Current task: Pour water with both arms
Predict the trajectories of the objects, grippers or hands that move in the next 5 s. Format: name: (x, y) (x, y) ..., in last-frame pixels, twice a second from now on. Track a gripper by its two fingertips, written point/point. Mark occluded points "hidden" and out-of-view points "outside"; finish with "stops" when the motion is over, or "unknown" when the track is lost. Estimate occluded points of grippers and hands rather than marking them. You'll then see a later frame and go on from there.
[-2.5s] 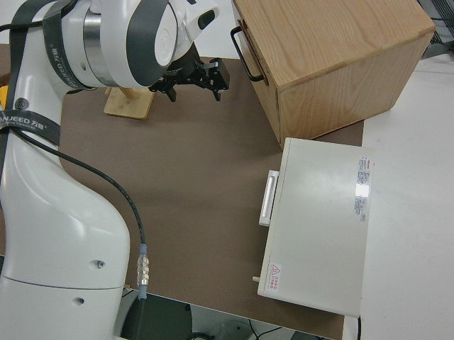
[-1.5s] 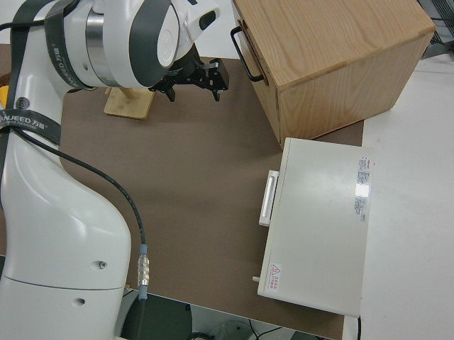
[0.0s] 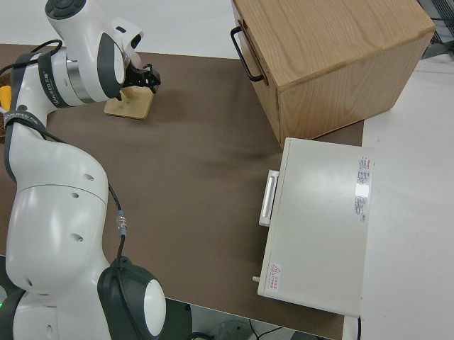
pink mug: hidden hidden (126, 64) hidden hidden hidden (138, 65) (162, 75) (144, 104) (111, 133) (69, 144)
black robot gripper: (120, 100)/(155, 93) (122, 90)/(152, 84) (124, 80)/(150, 77) (128, 76)/(146, 74) (132, 73)/(143, 71) (137, 69)/(142, 68) (148, 65)/(152, 64) (172, 75)/(176, 75) (152, 105)/(156, 105) (119, 136)/(122, 137) (75, 152)/(78, 153)

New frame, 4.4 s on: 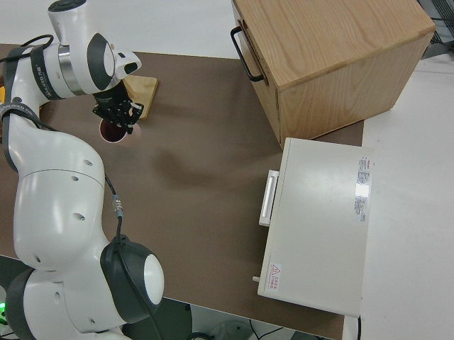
pink mug: (120, 131) (78, 142) (42, 152) (46, 154) (50, 157) stops
black robot gripper: (128, 132)/(131, 133) (84, 149)/(87, 150) (47, 164)/(50, 165) (50, 165)/(55, 167) (54, 166)/(60, 169) (63, 149)/(77, 155) (72, 125)/(98, 135) (82, 101)/(119, 115) (108, 105)/(148, 116) (135, 111)/(178, 119) (162, 117)/(208, 122)

